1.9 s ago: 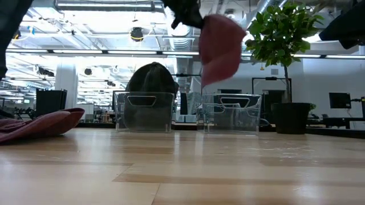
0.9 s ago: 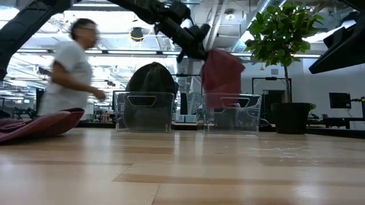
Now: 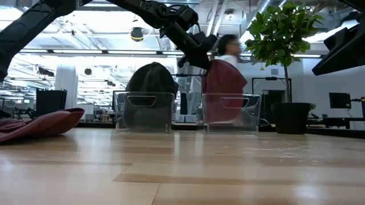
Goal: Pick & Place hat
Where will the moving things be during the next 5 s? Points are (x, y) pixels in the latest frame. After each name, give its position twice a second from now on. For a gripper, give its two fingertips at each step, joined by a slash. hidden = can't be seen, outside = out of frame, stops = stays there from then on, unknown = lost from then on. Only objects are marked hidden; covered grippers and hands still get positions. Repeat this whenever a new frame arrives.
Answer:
faded red baseball cap: (223, 92) (220, 95) (220, 94) (220, 95) (225, 99) (228, 102) (229, 105) stops
robot's left gripper: (211, 69)/(212, 69) (209, 72)/(209, 72) (203, 70)/(203, 70) (209, 74)/(209, 74) (213, 80)/(214, 80) (209, 74)/(215, 73) (213, 63)/(217, 63) (211, 63)/(212, 65) (209, 63)/(209, 64) (205, 55)/(205, 54) outside
robot's right gripper: (320, 72)/(315, 73) (320, 72)/(315, 73) (320, 72)/(315, 73) (320, 72)/(315, 73) (320, 72)/(315, 73) (320, 72)/(315, 73) (319, 72)/(314, 73) (320, 71)/(315, 73) (320, 73)/(315, 74) (294, 67)/(292, 68) (262, 59)/(265, 60)

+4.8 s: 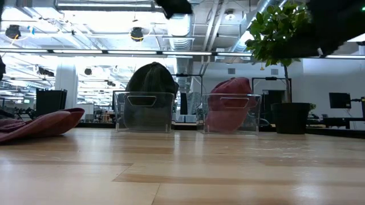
robot's left gripper: (192, 14)/(190, 10) outside outside outside outside outside outside outside stops
robot's right gripper: (272, 56)/(273, 57) (250, 73)/(253, 73) (232, 76)/(234, 77) (239, 90)/(241, 90) (244, 84)/(247, 84) (241, 77)/(244, 77) (233, 72)/(236, 72) (227, 57)/(229, 58) (244, 97)/(246, 96) (251, 89)/(253, 88) (243, 81)/(246, 80)

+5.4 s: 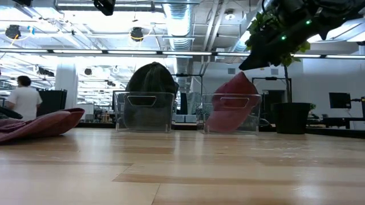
faded red baseball cap: (232, 103) (232, 103) (232, 103) (232, 103) (233, 105) (233, 102) (230, 95) (227, 91) (226, 89) (226, 81) (226, 73)
robot's left gripper: outside outside outside outside outside outside outside outside outside (170, 10)/(168, 5) (187, 30)/(187, 27)
robot's right gripper: (239, 69)/(241, 70) (241, 69)/(244, 71) (245, 81)/(250, 83) (234, 83)/(239, 84) (227, 80)/(234, 83) (232, 81)/(233, 82) (221, 66)/(221, 66) (223, 73)/(223, 73) (217, 62)/(217, 62) (220, 69)/(220, 69) (218, 64)/(218, 64)

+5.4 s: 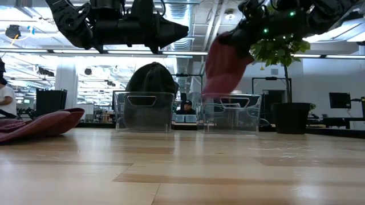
faded red baseball cap: (226, 65) (237, 73) (248, 81) (240, 75) (248, 55) (236, 67) (237, 65) (219, 54) (203, 48) (204, 57) (220, 23)
robot's left gripper: (188, 33)/(188, 30) (188, 30)/(186, 23) (185, 7)/outside (187, 5)/outside (206, 34)/(203, 27) (216, 10)/(209, 0) (212, 4)/(210, 2) outside outside (209, 5)/(209, 4) outside
robot's right gripper: (219, 40)/(219, 40) (212, 19)/(212, 19) (229, 31)/(229, 31) (242, 6)/(242, 6) outside outside outside (237, 7)/(234, 8) outside outside outside

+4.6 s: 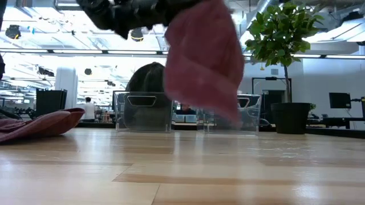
faded red baseball cap: (204, 59) (218, 24) (209, 33) (206, 46) (208, 61) (209, 76) (211, 84) (213, 87) (215, 87) (217, 88) (217, 92)
robot's left gripper: outside outside outside (217, 16)/(217, 16) (221, 45)/(221, 45) (218, 54)/(218, 54) (220, 60)/(220, 60) (217, 69)/(217, 69) (219, 65)/(219, 65) (223, 62)/(224, 63) (229, 60)/(229, 62)
robot's right gripper: outside outside (325, 4)/(310, 9) (300, 17)/(290, 21) (282, 42)/(275, 45) (273, 44)/(268, 46) stops

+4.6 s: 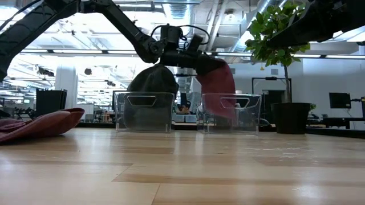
faded red baseball cap: (217, 88) (217, 93) (217, 95) (219, 95) (219, 95) (218, 96) (218, 105) stops
robot's left gripper: (224, 61)/(225, 63) (228, 64)/(228, 65) (219, 71)/(220, 73) (220, 72)/(221, 74) (220, 69)/(221, 72) (222, 68)/(223, 72) (219, 69)/(221, 72) (208, 17)/(211, 15) (144, 30)/(146, 27) (59, 73)/(57, 71) outside
robot's right gripper: (270, 44)/(267, 45) (270, 44)/(267, 45) (270, 44)/(267, 46) (270, 44)/(267, 46) (270, 44)/(267, 46) (270, 44)/(267, 46) (271, 45)/(267, 47) (271, 45)/(268, 47) (274, 46)/(270, 48) (283, 42)/(278, 45) (285, 47)/(279, 49)

